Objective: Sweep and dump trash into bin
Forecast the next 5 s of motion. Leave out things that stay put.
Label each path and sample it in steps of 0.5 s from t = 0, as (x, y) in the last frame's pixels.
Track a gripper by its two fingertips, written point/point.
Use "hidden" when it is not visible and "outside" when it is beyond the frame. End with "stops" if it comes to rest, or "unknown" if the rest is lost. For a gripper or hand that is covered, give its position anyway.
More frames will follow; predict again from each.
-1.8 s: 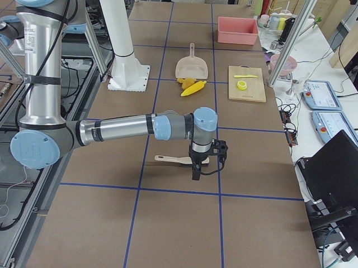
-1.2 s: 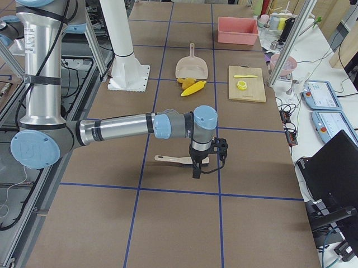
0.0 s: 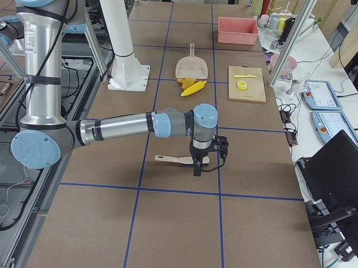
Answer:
robot's left gripper: outside outside/(198, 0) (213, 11)/(206, 13) (212, 22)/(202, 24) (207, 33)/(195, 33) (205, 38)/(192, 40) (205, 40)/(193, 42) (200, 44)/(187, 45) (195, 51)/(183, 52) (195, 48)/(183, 50) (197, 50)/(186, 51)
robot's right gripper: (196, 157)/(196, 175) (196, 157)/(196, 174) (196, 157)/(196, 175) (196, 157)/(196, 174) (197, 156)/(196, 173) (195, 150)/(194, 167) (185, 144)/(184, 162) (181, 142)/(181, 159) (173, 145)/(172, 161) (169, 148)/(165, 163) (166, 148)/(162, 163)

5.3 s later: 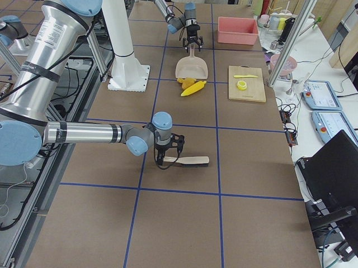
beige hand brush with black bristles: (183, 161) (184, 158) (184, 156) (185, 140) (186, 114) (185, 101) (183, 97) (181, 93) (179, 88) (176, 84) (176, 78)
yellow toy corn cob: (194, 88) (194, 88) (194, 88) (194, 88) (194, 88) (194, 88) (194, 88) (194, 88) (195, 85) (196, 82) (196, 78)
brown toy potato: (189, 83) (189, 83) (189, 83) (189, 83) (189, 83) (189, 83) (189, 83) (189, 83) (189, 80) (190, 76) (191, 72)
tan toy ginger root: (183, 81) (183, 81) (183, 81) (183, 81) (183, 81) (183, 81) (183, 81) (183, 81) (182, 78) (180, 73) (182, 70)
robot's left gripper: (198, 53)/(187, 55) (199, 57)/(188, 58) (197, 58)/(186, 58) (197, 59)/(186, 59) (196, 60)/(185, 60) (195, 61)/(184, 61) stops
robot's right gripper: (164, 149)/(161, 163) (160, 155)/(158, 164) (158, 158)/(157, 162) (164, 135)/(163, 140) (166, 106)/(166, 110) (157, 91)/(157, 94) (156, 88)/(156, 91) (162, 88)/(162, 91) (155, 90)/(155, 93) (156, 83)/(156, 86) (156, 76)/(156, 79)

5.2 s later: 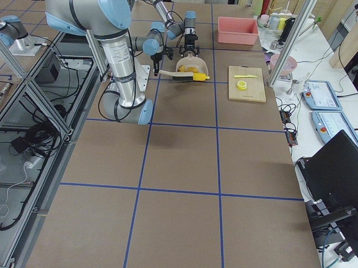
beige hand brush with black bristles: (176, 75) (179, 76) (182, 76) (185, 76) (188, 76) (191, 75) (191, 72) (191, 68) (191, 66) (201, 81) (211, 95)
yellow toy corn cob: (196, 77) (195, 78) (194, 78) (193, 78) (191, 79) (190, 79) (190, 77) (189, 74) stops
robot's right gripper: (155, 74)/(156, 77) (155, 71)/(155, 73) (159, 73)/(160, 76) (165, 80)/(166, 83) (170, 80)/(171, 82) (171, 73)/(171, 75) (169, 67)/(169, 69) (168, 63)/(168, 65) (170, 61)/(170, 64) (178, 65)/(178, 67) (187, 89)/(187, 92)

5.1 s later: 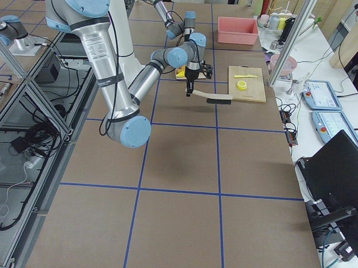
beige hand brush with black bristles: (212, 97) (205, 129) (196, 143) (188, 155) (183, 163) (182, 166) (181, 168) (180, 170) (179, 171) stops
beige dustpan: (192, 65) (191, 66) (191, 66) (190, 66) (194, 64) (204, 59) (213, 55) (222, 48) (231, 38) (239, 28) (241, 23)
yellow toy corn cob: (189, 73) (190, 72) (189, 72) (189, 72) (193, 70) (203, 64) (213, 59) (223, 51) (235, 39) (246, 28) (247, 25)
brown toy potato: hidden (194, 65) (193, 65) (193, 65) (197, 63) (205, 57) (213, 52) (222, 45) (229, 36) (237, 27) hidden
tan toy ginger root: (182, 69) (182, 69) (182, 69) (181, 69) (185, 67) (195, 63) (204, 59) (214, 52) (224, 42) (235, 32) hidden
robot's left gripper: (193, 62)/(183, 62) (191, 63)/(184, 63) (190, 64)/(185, 64) (190, 63)/(186, 63) (190, 63)/(186, 62) (195, 58)/(191, 58) (207, 51)/(203, 52) (214, 46)/(210, 47) (223, 37)/(221, 39) (228, 31)/(227, 33) (230, 25)/(230, 26)
robot's right gripper: (187, 93)/(188, 96) (180, 124)/(179, 128) (162, 146)/(162, 150) (158, 153)/(158, 158) (156, 160)/(156, 165) (156, 162)/(156, 167) (156, 165)/(155, 170) (156, 166)/(155, 171) (155, 167)/(155, 172) (155, 164)/(154, 174) (158, 156)/(156, 173)

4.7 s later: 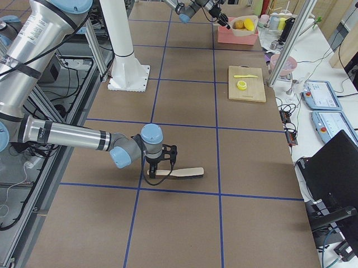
beige dustpan: (242, 25) (240, 22) (239, 20) (238, 17) (237, 16) (236, 17) (232, 21) (228, 24) (227, 25) (228, 27) (214, 42)
yellow toy corn cob: (249, 25) (246, 25) (243, 26) (239, 27) (236, 28) (233, 29) stops
robot's left gripper: (229, 29)/(228, 30) (229, 25)/(230, 25) (227, 24)/(228, 22) (225, 21)/(228, 18) (224, 21)/(227, 18) (224, 19)/(226, 17) (217, 25)/(219, 23) (215, 26)/(215, 25) (216, 25)/(214, 25) (217, 27)/(214, 28) (207, 40)/(204, 41)
robot's right gripper: (156, 160)/(154, 175) (160, 157)/(158, 174) (169, 167)/(167, 186) (173, 176)/(171, 196) stops

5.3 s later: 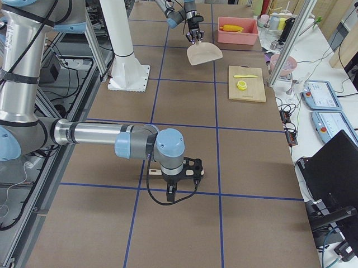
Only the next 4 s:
beige dustpan: (204, 52) (193, 59) (192, 61) (189, 62) (186, 63) (186, 64) stops
robot's left gripper: (198, 49)/(195, 49) (191, 56)/(186, 56) (190, 56)/(186, 57) (189, 58)/(185, 58) (186, 59)/(182, 58) (187, 59)/(183, 59) (188, 60)/(184, 60) stops

